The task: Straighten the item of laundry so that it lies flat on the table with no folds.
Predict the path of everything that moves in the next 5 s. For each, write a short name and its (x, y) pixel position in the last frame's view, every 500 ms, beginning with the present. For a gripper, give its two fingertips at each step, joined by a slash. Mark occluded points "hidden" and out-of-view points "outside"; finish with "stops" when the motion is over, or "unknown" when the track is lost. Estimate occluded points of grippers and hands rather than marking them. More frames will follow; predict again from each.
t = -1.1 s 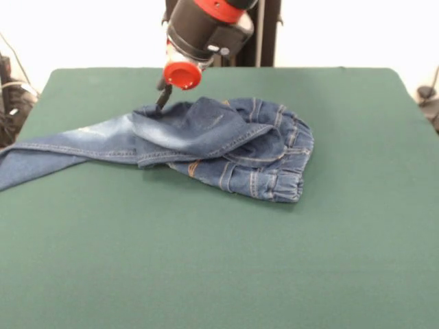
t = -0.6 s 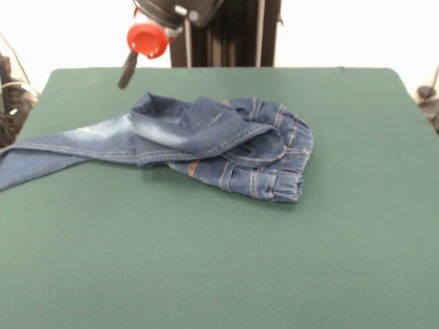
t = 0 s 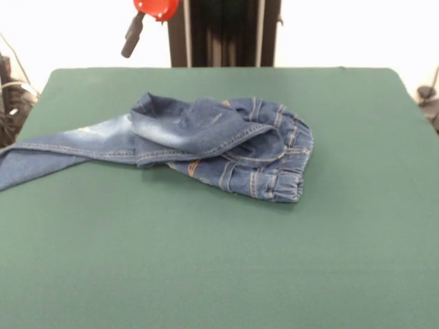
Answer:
gripper: (123, 51)/(126, 39) (124, 57)/(127, 45) (143, 89)/(144, 76) (185, 127)/(184, 111) (212, 139)/(212, 122) (227, 143)/(226, 125) (266, 141)/(264, 123) (275, 116)/(272, 96) (258, 126)/(253, 106) (257, 155)/(251, 135) (255, 155)/(249, 136)

